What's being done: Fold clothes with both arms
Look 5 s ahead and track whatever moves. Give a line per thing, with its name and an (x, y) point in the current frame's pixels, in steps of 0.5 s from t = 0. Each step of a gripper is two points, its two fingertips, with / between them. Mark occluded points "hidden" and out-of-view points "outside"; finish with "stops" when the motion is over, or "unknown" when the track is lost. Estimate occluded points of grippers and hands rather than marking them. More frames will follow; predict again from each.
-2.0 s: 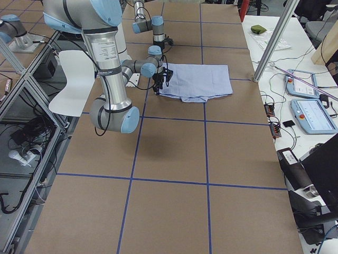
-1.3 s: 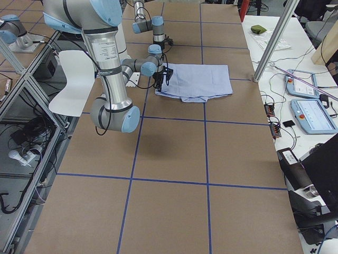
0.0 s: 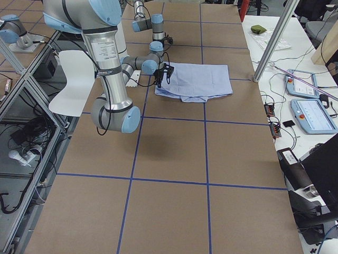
light blue shirt: (194, 81) (187, 79) (178, 75) (167, 72) (161, 69) (163, 69) (166, 69) (169, 69) (176, 68) (178, 68) (180, 68)
robot's left gripper: (161, 65)/(161, 65) (157, 58)/(157, 58) (147, 52)/(147, 52) (138, 43)/(138, 43) (135, 38)/(135, 38) (136, 38)/(136, 38) (153, 39)/(153, 39) (175, 44)/(175, 44) (186, 47)/(186, 47) (191, 46)/(191, 47) (192, 48)/(192, 48)
robot's right gripper: (160, 87)/(159, 88) (156, 83)/(156, 83) (148, 75)/(148, 76) (138, 69)/(138, 70) (133, 64)/(133, 64) (136, 63)/(136, 63) (149, 64)/(149, 64) (169, 68)/(169, 68) (184, 66)/(184, 66) (192, 66)/(192, 66) (196, 69)/(196, 69)

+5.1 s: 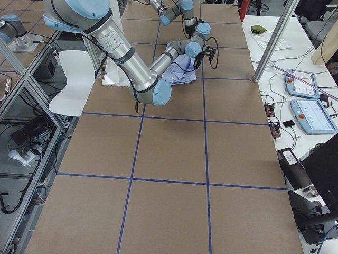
robot's left gripper: (193, 48)/(193, 48) (193, 45)/(194, 48) (198, 37)/(199, 42) (201, 33)/(202, 38) (205, 24)/(206, 30) (207, 21)/(207, 27) stops
robot's right gripper: (196, 69)/(196, 69) (198, 65)/(196, 70) (196, 59)/(193, 68) (192, 62)/(190, 70) (192, 61)/(192, 69) (197, 61)/(198, 69) (205, 58)/(206, 66) (198, 56)/(199, 64) (188, 58)/(185, 65) (180, 59)/(175, 65) (175, 62)/(170, 68)

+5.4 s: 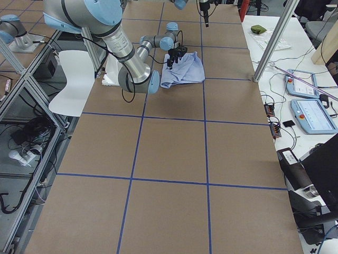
robot's right gripper: (177, 63)/(171, 70) (184, 64)/(179, 71) (187, 65)/(182, 72) (186, 66)/(182, 72) (185, 69)/(183, 72) (183, 71)/(182, 72) (181, 70)/(181, 70) (186, 67)/(186, 67) (196, 69)/(196, 69) (202, 73)/(202, 73) (207, 74)/(205, 77)

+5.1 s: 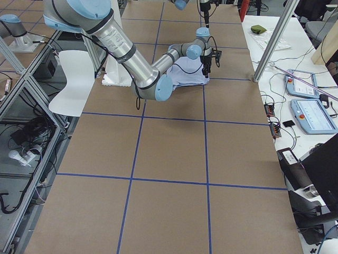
robot's left gripper: (207, 23)/(207, 28) (208, 19)/(208, 25) (209, 8)/(207, 14) outside/(203, 0) outside outside outside stops
robot's right gripper: (209, 73)/(207, 78) (216, 78)/(216, 87) (217, 99)/(221, 110) (208, 127)/(213, 141) (203, 137)/(206, 152) (198, 144)/(200, 160) (193, 156)/(192, 173) (190, 161)/(188, 179) (186, 166)/(184, 184) (183, 170)/(181, 189) (183, 171)/(181, 190)

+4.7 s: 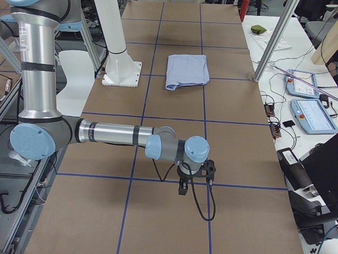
robot's right gripper: (182, 171)/(181, 190) (183, 171)/(181, 190) (183, 171)/(181, 190) (185, 172)/(183, 191) (188, 171)/(186, 190) (193, 167)/(193, 187) (192, 165)/(191, 184) (190, 168)/(188, 187) (186, 170)/(184, 189) (184, 166)/(182, 184) (183, 167)/(182, 186)

